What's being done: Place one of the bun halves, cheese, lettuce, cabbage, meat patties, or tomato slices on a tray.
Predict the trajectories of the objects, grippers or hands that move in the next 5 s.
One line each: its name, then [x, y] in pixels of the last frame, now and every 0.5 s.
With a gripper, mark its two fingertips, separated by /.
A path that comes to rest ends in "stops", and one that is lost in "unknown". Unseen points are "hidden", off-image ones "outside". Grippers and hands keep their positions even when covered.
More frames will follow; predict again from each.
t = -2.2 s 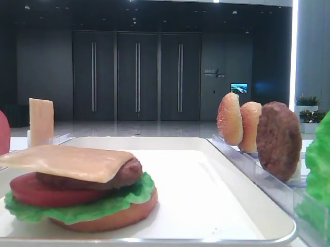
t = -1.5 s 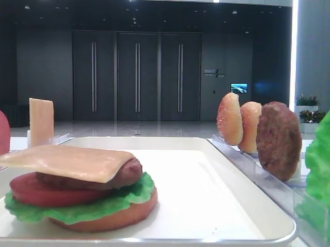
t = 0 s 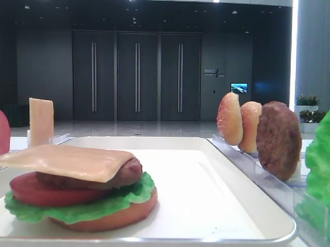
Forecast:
robot's right gripper: outside outside outside outside [320, 34]/outside [221, 49]/[243, 52] [216, 56]/[238, 58] [221, 67]/[246, 70] [215, 97]/[238, 99] [210, 112]/[233, 114] [214, 115]/[233, 116]

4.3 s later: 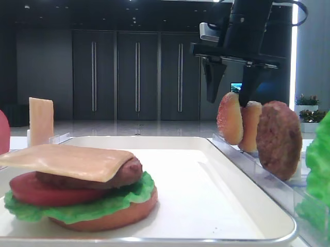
sesame bun half: [230, 119] [230, 119] [230, 119] [230, 100] [232, 75] [245, 43] [266, 10] hidden hidden [200, 8] [98, 8]
robot's right gripper: [212, 109]/[236, 111] [210, 114]/[233, 117] [221, 115]/[231, 116] [221, 109]/[232, 110] [223, 68]/[234, 69] [224, 49]/[235, 50] outside outside outside outside outside

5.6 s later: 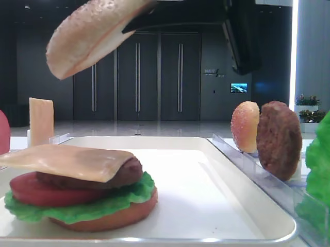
sesame bun half: [97, 33] [92, 57] [87, 68] [77, 78] [50, 80] [48, 86] [63, 98] [62, 99] [60, 100] [56, 100] [55, 114]
robot's right gripper: outside/[110, 27] [95, 46]/[108, 71] [89, 37]/[102, 62] [80, 37]/[93, 64] [34, 23]/[46, 50] [54, 50]/[65, 75] [68, 68]/[79, 91] [70, 70]/[80, 93] [70, 70]/[80, 93] [60, 68]/[71, 93] [60, 85]/[72, 108]

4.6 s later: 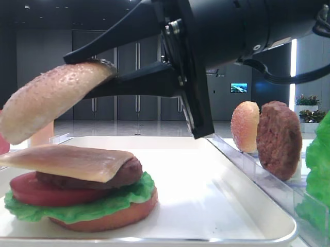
sesame bun half: [54, 100] [55, 117] [53, 116] [55, 130] [69, 131] [88, 126] [87, 130] [85, 133] [86, 136] [88, 139] [90, 141]
robot's right gripper: [60, 68]/[71, 93] [60, 87]/[71, 110] [59, 84]/[70, 107] [55, 72]/[74, 111] [75, 114]/[98, 146] [96, 102]/[119, 129] [89, 95]/[113, 125] [81, 107]/[112, 141] [85, 116]/[125, 154] [101, 120]/[140, 152] [124, 96]/[161, 123]

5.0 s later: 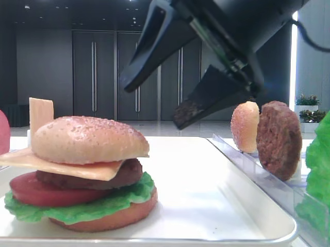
robot's right gripper: [124, 96]/[161, 123] [325, 65]/outside outside stops

